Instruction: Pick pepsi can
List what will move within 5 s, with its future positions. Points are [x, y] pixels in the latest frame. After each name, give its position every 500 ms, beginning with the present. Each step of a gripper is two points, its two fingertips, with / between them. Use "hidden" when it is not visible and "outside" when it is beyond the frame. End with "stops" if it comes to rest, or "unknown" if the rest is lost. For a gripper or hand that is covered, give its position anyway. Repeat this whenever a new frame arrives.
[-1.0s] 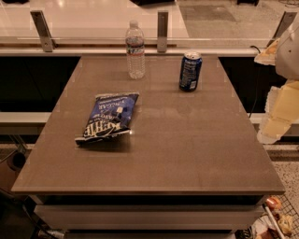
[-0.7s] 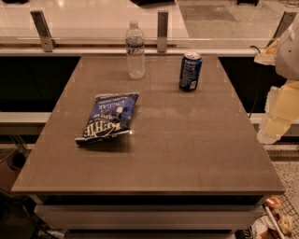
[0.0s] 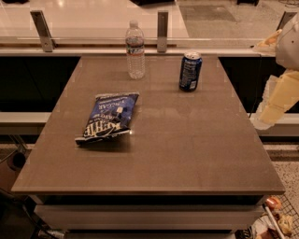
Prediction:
white robot gripper with yellow fingers: [256, 125]/[254, 49] [250, 110]/[253, 42] [238, 96]/[246, 40] [224, 90]/[236, 42] [208, 86]/[223, 47] [198, 85]/[215, 50] [191, 85]/[209, 53] [186, 82]/[203, 53] [179, 77]/[195, 51] [179, 71]/[189, 55] [178, 70]/[188, 54]

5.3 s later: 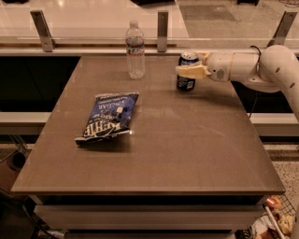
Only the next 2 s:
blue Pepsi can: [187, 71] [185, 65] [184, 54] [185, 41] [186, 26]
white robot gripper with yellow fingers: [177, 70]/[187, 54] [175, 65]/[184, 48] [173, 55]/[183, 35] [173, 42]/[183, 20] [174, 28]/[184, 2]

